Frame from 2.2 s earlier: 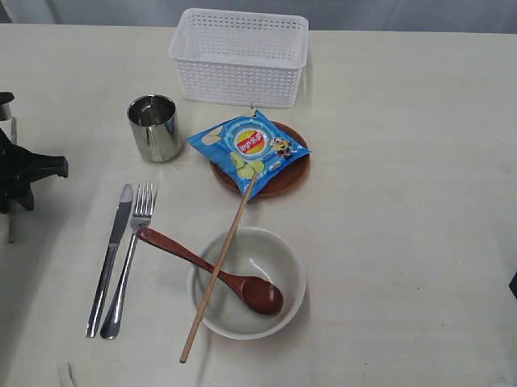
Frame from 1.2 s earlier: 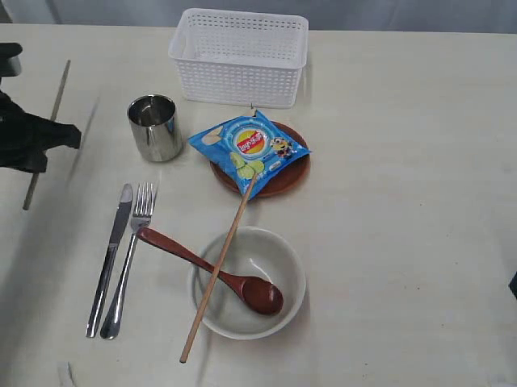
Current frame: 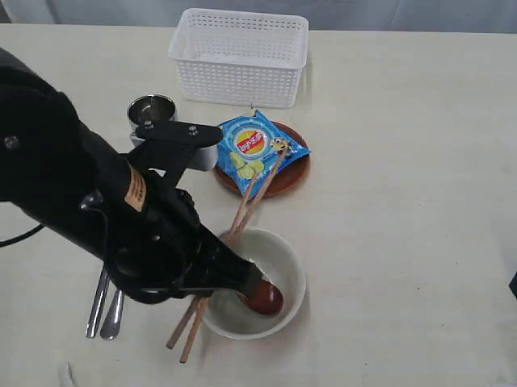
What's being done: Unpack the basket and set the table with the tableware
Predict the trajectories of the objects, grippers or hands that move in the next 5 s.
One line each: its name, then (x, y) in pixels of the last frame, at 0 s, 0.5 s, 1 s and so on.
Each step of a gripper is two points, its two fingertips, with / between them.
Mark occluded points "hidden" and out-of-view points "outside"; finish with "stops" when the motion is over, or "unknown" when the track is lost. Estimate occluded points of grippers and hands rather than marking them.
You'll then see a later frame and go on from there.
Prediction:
wooden chopstick: (229, 248) (234, 272) (236, 279) (238, 280) (239, 273) (241, 265) (243, 267) (245, 270) (267, 275) (263, 274) (260, 274)
robot's left gripper: (211, 286)/(214, 287) (235, 310)/(239, 311) (224, 326)/(227, 327) (230, 322)/(234, 323) (239, 311)/(242, 312) (232, 307)/(235, 307) (235, 307)/(239, 307) (237, 305)/(240, 306) (228, 295)/(264, 302) (280, 250)/(314, 265) (223, 236)/(272, 267)

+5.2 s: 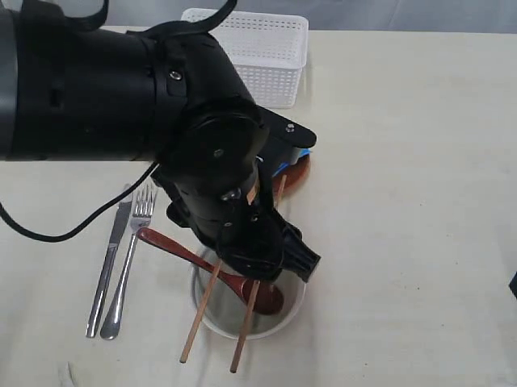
wooden chopstick: (219, 268) (219, 268) (219, 268) (219, 268) (219, 268) (219, 268) (218, 266) (226, 271) (238, 277) (235, 276) (230, 274)
robot's left gripper: (217, 229)/(272, 264) (220, 241)/(278, 271) (224, 256)/(283, 283) (221, 249)/(279, 276) (226, 247)/(284, 273) (220, 243)/(302, 279) (216, 251)/(299, 286) (215, 258)/(296, 293) (245, 271)/(263, 278) (244, 272)/(265, 280) (230, 265)/(287, 286)

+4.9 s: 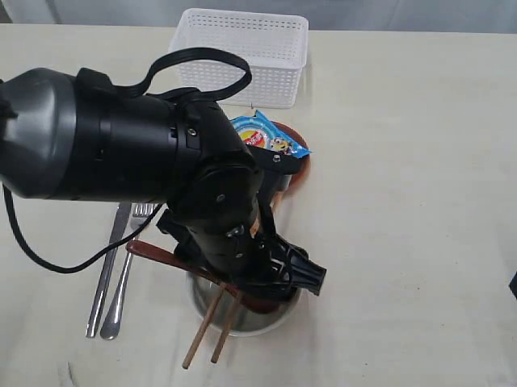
wooden chopstick: (229, 274) (235, 276) (242, 277) stops
robot's left gripper: (226, 265)/(289, 289) (252, 226)/(287, 242) (261, 194)/(265, 196) (259, 121)/(259, 121) outside outside outside stops

